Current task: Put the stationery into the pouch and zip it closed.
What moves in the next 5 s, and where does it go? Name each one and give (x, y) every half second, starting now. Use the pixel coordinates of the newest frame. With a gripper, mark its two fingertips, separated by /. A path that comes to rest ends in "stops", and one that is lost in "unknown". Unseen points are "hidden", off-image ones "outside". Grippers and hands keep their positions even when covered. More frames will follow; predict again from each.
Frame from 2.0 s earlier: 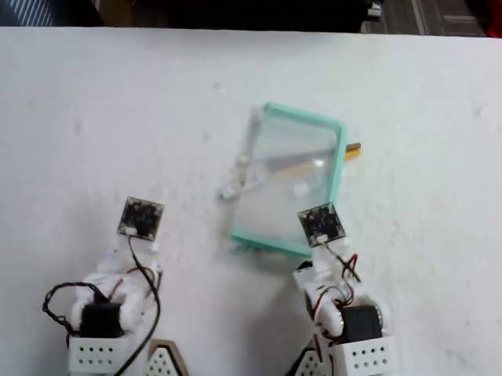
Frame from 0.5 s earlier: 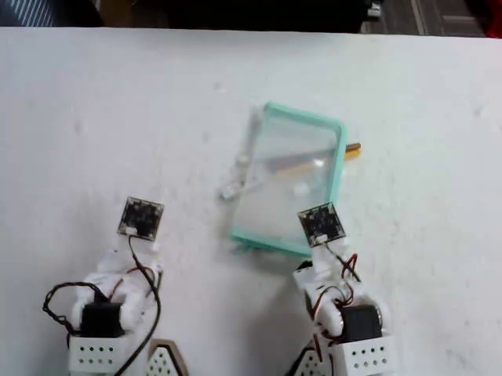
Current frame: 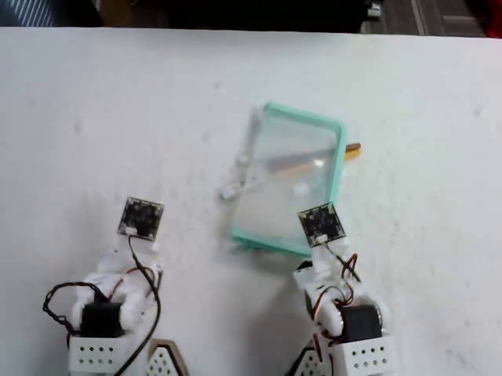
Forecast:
clear pouch with teal trim: (291, 180) (291, 180) (291, 180) (291, 180) (289, 178) (286, 173) stops
left gripper: (149, 247)/(154, 248) (149, 247)/(154, 248) (149, 247)/(154, 248) (149, 247)/(154, 248) (149, 247)/(154, 248) (149, 247)/(154, 248) (149, 247)/(154, 248) (149, 247)/(154, 248) (148, 237)/(153, 239) (147, 224)/(152, 225) (152, 207)/(156, 208)
right gripper: (300, 255)/(305, 253) (300, 255)/(305, 253) (300, 255)/(305, 253) (299, 255)/(305, 252) (297, 250)/(302, 248) (289, 244)/(296, 241) (297, 245)/(304, 241) (305, 245)/(313, 241) stops

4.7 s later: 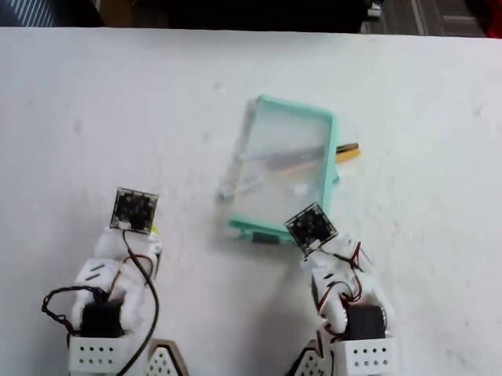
clear pouch with teal trim: (285, 169) (285, 169) (285, 169) (285, 169) (285, 169) (285, 169) (285, 169) (285, 167) (284, 158) (283, 150) (286, 142)
left gripper: (147, 218)/(151, 219) (155, 199)/(160, 201) (164, 180)/(168, 182) (172, 166)/(175, 168) (177, 169)/(180, 171) (147, 163)/(151, 164) (147, 163)/(150, 164) (148, 164)/(152, 166) (158, 168)/(162, 170) stops
right gripper: (306, 245)/(314, 241) (305, 245)/(313, 241) (305, 245)/(313, 241) (304, 245)/(313, 241) (304, 245)/(313, 241) (279, 259)/(291, 240) (268, 265)/(276, 239) (259, 268)/(263, 236) (253, 254)/(258, 222) (252, 241)/(257, 209) (257, 226)/(263, 194)

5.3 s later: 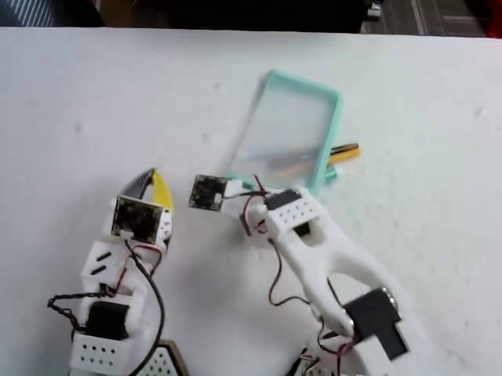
clear pouch with teal trim: (286, 136) (287, 136) (307, 116) (290, 117) (312, 172) (328, 218) (326, 225) (324, 231) (316, 243) (309, 251) (309, 251)
left gripper: (153, 168)/(156, 169) (152, 168)/(155, 169) (156, 168)/(159, 170) (160, 168)/(163, 171) (159, 174)/(162, 176) (154, 189)/(159, 191) (148, 171)/(161, 172) (142, 153)/(163, 154) (183, 152)/(199, 157) (241, 200)/(247, 208) (241, 234)/(252, 248)
right gripper: (256, 215)/(260, 188) (260, 203)/(262, 194) (274, 143)/(279, 137) (285, 74)/(293, 69) (307, 129)/(315, 124) (310, 179)/(317, 174) (315, 191)/(324, 185) (320, 203)/(330, 196) (302, 227)/(313, 219) (287, 245)/(298, 235) (286, 244)/(298, 232)

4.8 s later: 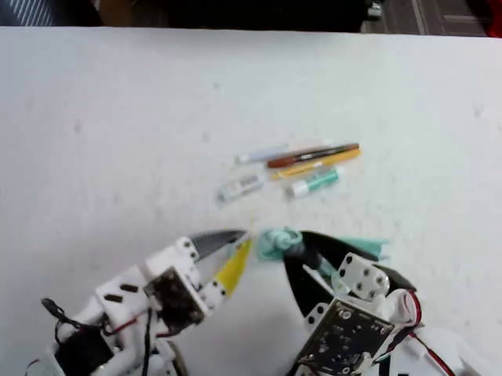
clear pouch with teal trim: (308, 251) (310, 252) (311, 250) (312, 244) (313, 246) (313, 249) (309, 251) (294, 243) (283, 219) (269, 199) (268, 198)
left gripper: (247, 231)/(252, 238) (233, 237)/(252, 262) (232, 235)/(259, 269) (251, 219)/(275, 253) (254, 229)/(276, 269) (256, 240)/(276, 285) (258, 248)/(277, 296) (256, 239)/(276, 276) (245, 219)/(261, 236) (229, 202)/(245, 214) (227, 202)/(244, 214)
right gripper: (286, 244)/(298, 233) (285, 244)/(297, 232) (281, 240)/(293, 229) (273, 231)/(285, 220) (268, 231)/(279, 221) (263, 232)/(273, 222) (259, 233)/(267, 223) (255, 234)/(264, 224) (254, 217)/(263, 208) (249, 189)/(257, 181) (249, 188)/(256, 181)

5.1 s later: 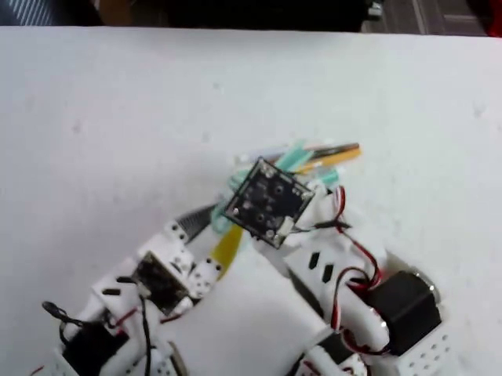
clear pouch with teal trim: (267, 198) (264, 192) (264, 189) (263, 186) (257, 183) (230, 179) (202, 174) (172, 172) (154, 175) stops
left gripper: (227, 201)/(244, 214) (224, 198)/(242, 208) (225, 199)/(243, 209) (225, 200)/(243, 211) (220, 200)/(238, 209) (188, 192)/(208, 196) (157, 183)/(179, 182) (122, 181)/(146, 173) (102, 188)/(125, 177) (101, 188)/(124, 177) (107, 186)/(130, 176)
right gripper: (249, 188)/(257, 181) (255, 175)/(263, 168) (270, 161)/(278, 155) (286, 147)/(292, 142) (296, 139)/(302, 133) (285, 151)/(292, 141) (274, 164)/(282, 150) (258, 180)/(266, 162) (239, 194)/(243, 173) (236, 192)/(239, 175) (250, 175)/(255, 162)

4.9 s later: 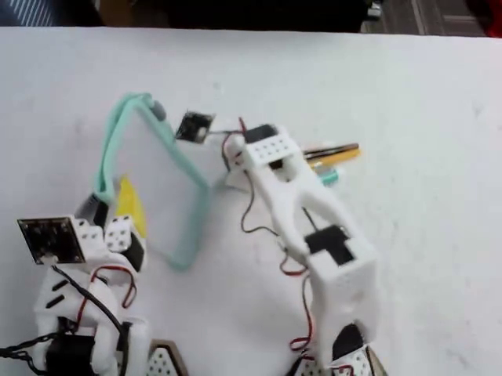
clear pouch with teal trim: (153, 175) (173, 175) (210, 179) (215, 181) (220, 184) (204, 175) (195, 174) (194, 173) (199, 174) (206, 173) (206, 174)
small white eraser: (245, 179) hidden hidden hidden (198, 157) (180, 149) (176, 150) (177, 145) (174, 148) hidden hidden
left gripper: (101, 187)/(124, 175) (132, 183)/(155, 179) (179, 190)/(198, 190) (184, 191)/(204, 196) (190, 192)/(210, 202) (183, 193)/(204, 202) (176, 193)/(195, 202) (172, 192)/(191, 200) (177, 191)/(198, 200) (183, 191)/(205, 199) (182, 191)/(204, 199)
right gripper: (240, 185)/(244, 171) (292, 136)/(301, 125) (282, 143)/(295, 133) (232, 152)/(246, 139) (182, 160)/(197, 145) (166, 151)/(184, 135) (163, 159)/(186, 136) (156, 146)/(182, 117) (144, 123)/(161, 104) (158, 134)/(180, 112) (178, 151)/(199, 130)

